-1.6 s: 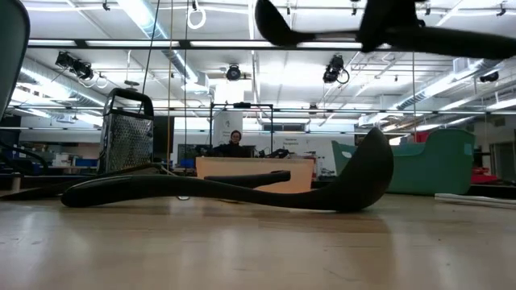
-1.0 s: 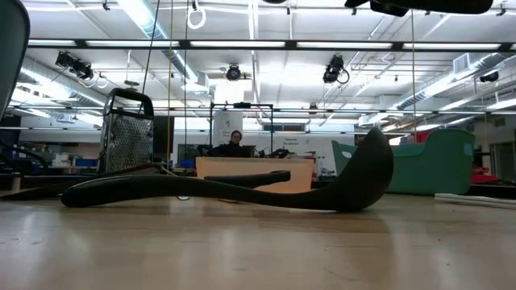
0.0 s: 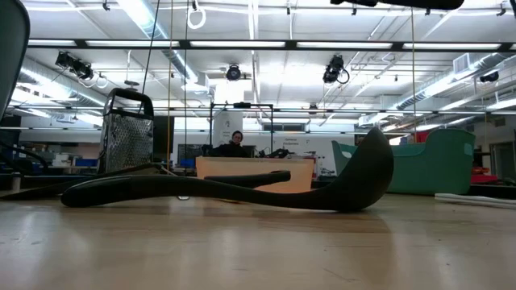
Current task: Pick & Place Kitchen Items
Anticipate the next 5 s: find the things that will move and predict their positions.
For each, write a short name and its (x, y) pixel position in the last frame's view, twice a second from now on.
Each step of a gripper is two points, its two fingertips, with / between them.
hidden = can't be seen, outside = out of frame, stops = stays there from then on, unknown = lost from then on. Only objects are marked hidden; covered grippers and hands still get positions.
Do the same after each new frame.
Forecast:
black ladle with metal shaft: (387, 1) (354, 14) (321, 27) (302, 35) (301, 35) (299, 34) (302, 30) (302, 34) (296, 37) (292, 37) (291, 36)
robot's left gripper: outside outside outside outside outside outside outside outside outside outside (258, 12)/(256, 18)
robot's right gripper: outside/(335, 5) (313, 41)/(315, 48) (303, 45)/(305, 52) (303, 45)/(305, 52) (303, 45)/(305, 52) (300, 43)/(303, 50) (300, 40)/(302, 48) (293, 34)/(299, 45) (284, 40)/(289, 50) (282, 37)/(287, 47) (280, 36)/(285, 46)

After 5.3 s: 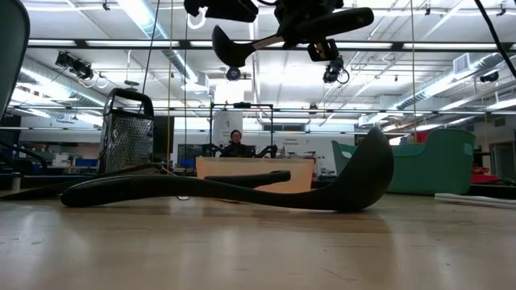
black ladle with metal shaft: (290, 35) (290, 34) (290, 30) (290, 26) (290, 26) (290, 26) (290, 26) (290, 26) (288, 26) (285, 27) (283, 26)
robot's left gripper: (257, 12)/(255, 21) (258, 19)/(256, 30) (263, 35)/(258, 50) (265, 35)/(259, 49) (270, 24)/(268, 34) (268, 29)/(266, 36) (267, 31)/(266, 35) (267, 33)/(266, 35) stops
robot's right gripper: (279, 36)/(284, 46) (279, 36)/(284, 46) (281, 25)/(285, 36) (281, 22)/(286, 34) (281, 22)/(286, 34) (281, 22)/(286, 34) (281, 22)/(286, 34) (282, 22)/(286, 33) (282, 22)/(286, 33) (282, 20)/(286, 33) (280, 10)/(288, 35)

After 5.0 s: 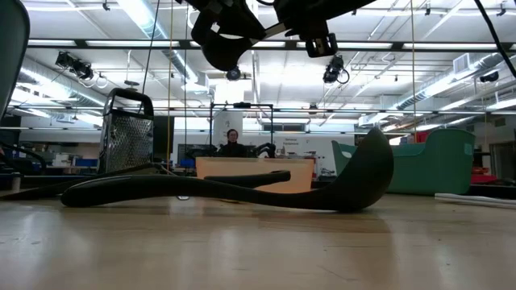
black ladle with metal shaft: (283, 26) (286, 30) (275, 22) (264, 14) (228, 9) (191, 4) (172, 1) (159, 1) hidden hidden hidden
robot's left gripper: (265, 36)/(265, 36) (262, 39)/(262, 40) (261, 34)/(260, 35) (254, 18)/(254, 19) outside outside outside outside outside outside outside
robot's right gripper: (280, 10)/(288, 35) outside/(298, 24) outside/(309, 13) outside outside outside outside outside stops

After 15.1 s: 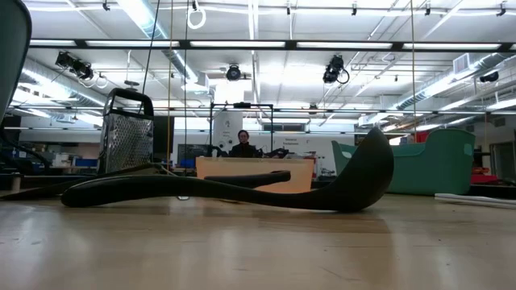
robot's left gripper: outside outside (184, 22)/(184, 22) (179, 39)/(179, 39) (180, 55)/(180, 55) (179, 87)/(179, 87) (179, 95)/(179, 94) (177, 97)/(177, 97) (160, 117)/(160, 117) (144, 139)/(144, 139) (139, 156)/(138, 156)

